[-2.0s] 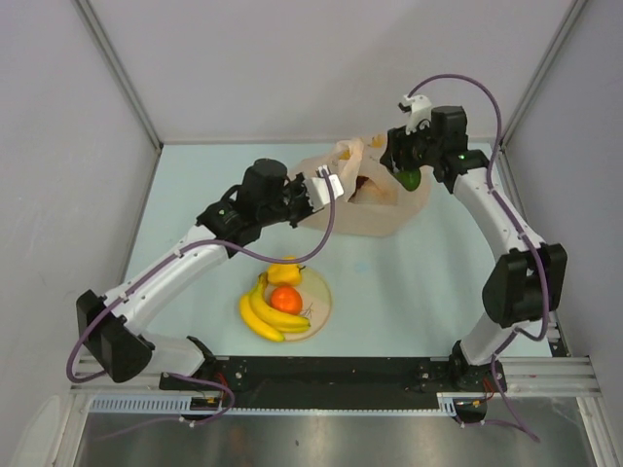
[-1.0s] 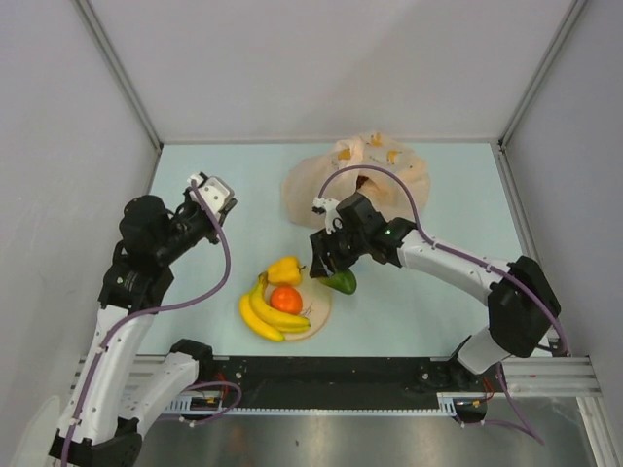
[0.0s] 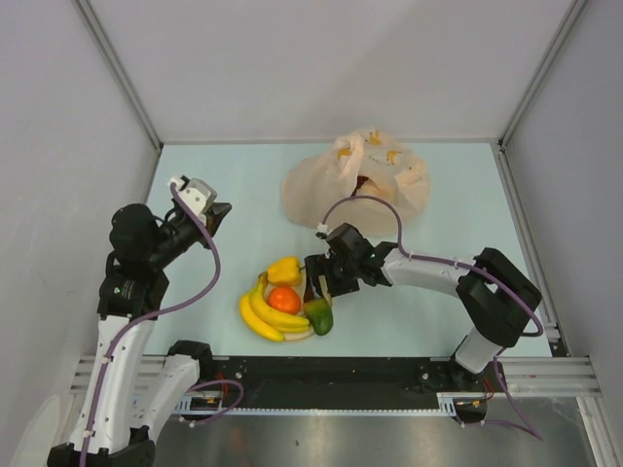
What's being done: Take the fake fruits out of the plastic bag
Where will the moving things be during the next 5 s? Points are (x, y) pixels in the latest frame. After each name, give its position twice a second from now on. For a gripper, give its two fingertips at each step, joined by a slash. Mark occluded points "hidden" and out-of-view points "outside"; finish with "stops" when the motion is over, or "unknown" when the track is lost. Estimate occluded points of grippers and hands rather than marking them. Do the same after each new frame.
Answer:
translucent plastic bag: (357, 184) (357, 184) (356, 183) (356, 184) (357, 185) (366, 161) (391, 169) (395, 202) (389, 201) (385, 199) (383, 193)
dark red grape bunch: (362, 184) (362, 184) (362, 184) (362, 184) (362, 183) (361, 182) (394, 197) (394, 200) (392, 199) (389, 197) (386, 195)
robot's left gripper: (230, 204)/(230, 204) (233, 204)/(233, 204) (238, 186)/(245, 192) (326, 150)/(344, 187) (347, 133)/(363, 148) (353, 83)/(353, 83) (367, 126)/(367, 126) (369, 181)/(369, 181) (358, 173)/(358, 173) (351, 178)/(351, 178) (349, 192)/(349, 192)
robot's right gripper: (305, 300)/(330, 294) (313, 304)/(326, 302) (337, 279)/(353, 280) (399, 219)/(418, 213) (398, 190)/(426, 184) (420, 120)/(420, 120) (449, 157)/(449, 157) (413, 180)/(433, 169) (372, 196)/(376, 190) (386, 199)/(401, 190) (362, 183)/(388, 175)

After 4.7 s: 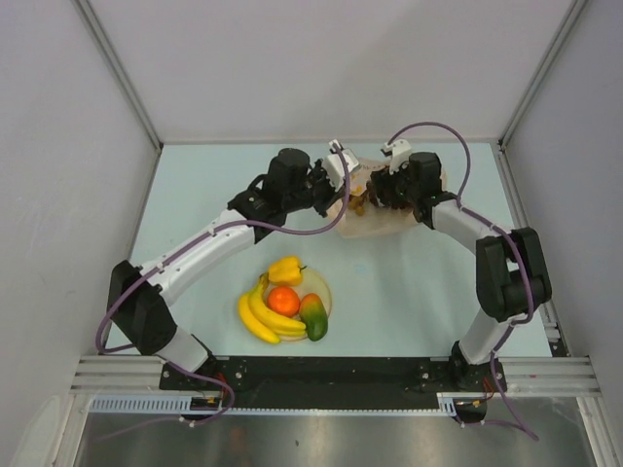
translucent plastic bag: (384, 197) (382, 189) (382, 184) (383, 187) (387, 187) (388, 183) stops
tan longan bunch with twigs: (361, 200) (363, 197) (365, 197) (368, 199) (384, 187) (381, 205) (357, 254) (338, 266) (322, 282) (315, 284) (311, 281)
robot's left gripper: (347, 192)/(347, 192) (350, 193)/(350, 193) (354, 190)/(354, 190) (354, 190)/(354, 190) (354, 173)/(354, 173) (324, 141)/(349, 166) (258, 134)/(292, 162) (224, 176)/(256, 206) (218, 184)/(249, 211) (221, 181)/(251, 206) (223, 181)/(253, 206)
robot's right gripper: (372, 192)/(393, 181) (366, 171)/(392, 167) (366, 171)/(378, 170) (361, 172)/(361, 172) (373, 156)/(373, 156) (391, 136)/(391, 136) (324, 226)/(324, 226) (304, 253)/(304, 253) (285, 277)/(285, 277) (279, 280)/(279, 280) (278, 277)/(280, 268)

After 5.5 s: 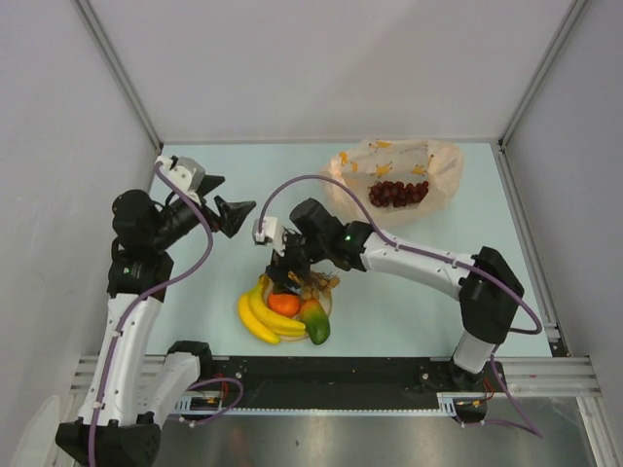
translucent plastic bag: (392, 181) (389, 183) (391, 188) (388, 193) (391, 191) (389, 191) (387, 190) (386, 192) stops
dark red grape bunch: (398, 194) (398, 194) (394, 195) (393, 195) (386, 197) hidden (378, 191) (376, 186) (376, 164) (359, 170) (305, 229)
robot's left gripper: (224, 178)/(254, 200) (246, 139)/(274, 163) (342, 171)/(361, 191) (337, 219)/(337, 219) (347, 196)/(347, 196) (351, 189)/(351, 189) (352, 189)/(352, 189) (345, 176)/(345, 176) (332, 157)/(352, 181) (256, 130)/(290, 155) (201, 203)/(236, 223)
robot's right gripper: (273, 291)/(278, 262) (344, 173)/(354, 159) (382, 201)/(396, 195) (395, 241)/(407, 238) (375, 202)/(385, 192) (361, 203)/(366, 191) (367, 187)/(367, 187) (380, 154)/(380, 154) (380, 132)/(380, 132) (344, 127)/(344, 127) (285, 204)/(285, 204)

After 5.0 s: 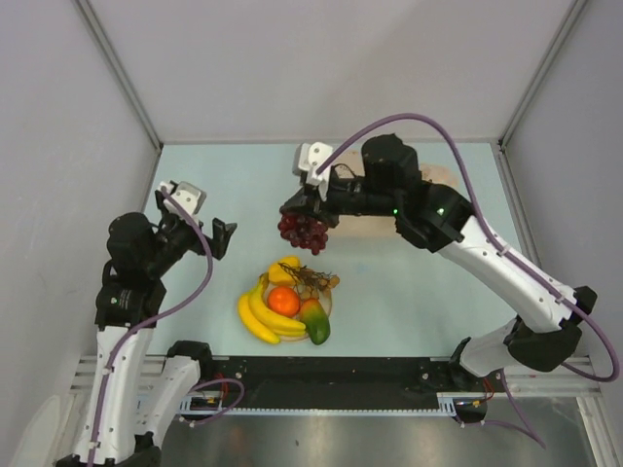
dark red grape bunch: (304, 231) (255, 255) (252, 272) (258, 277) (264, 281) (269, 283) (278, 285) (289, 287) (295, 286) stops
robot's left gripper: (201, 203)/(236, 223) (183, 210)/(220, 224) (182, 211)/(219, 225) (185, 208)/(221, 222) (188, 211)/(223, 225) (190, 209)/(224, 223) (190, 207)/(225, 220) (190, 205)/(224, 218) (190, 206)/(224, 219) (193, 203)/(225, 214) (213, 180)/(242, 193)
robot's right gripper: (285, 205)/(285, 205) (242, 245)/(242, 245) (235, 247)/(235, 247) (234, 248)/(234, 248) (250, 266)/(250, 266) (261, 266)/(261, 266) (286, 267)/(286, 267) (301, 289)/(301, 289) (305, 298)/(308, 284) (311, 245)/(319, 227) (358, 238)/(362, 234)

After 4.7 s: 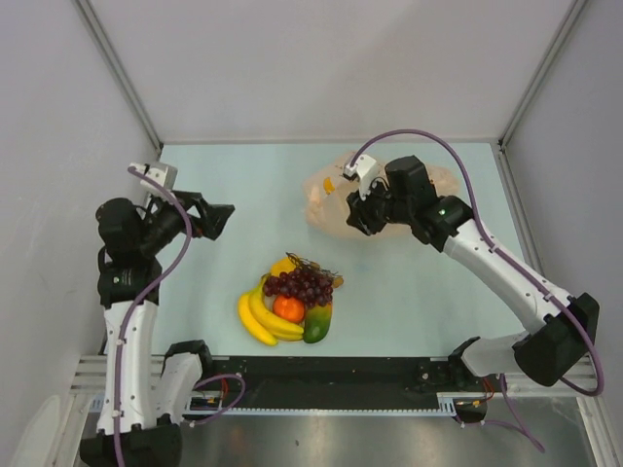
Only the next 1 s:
translucent plastic bag: (381, 196) (384, 196) (404, 201)
robot's left gripper: (202, 194)/(232, 205) (225, 180)/(253, 197) (225, 182)/(253, 198)
robot's right gripper: (347, 222)/(352, 216) (395, 231)/(398, 229) (395, 224)/(421, 209)

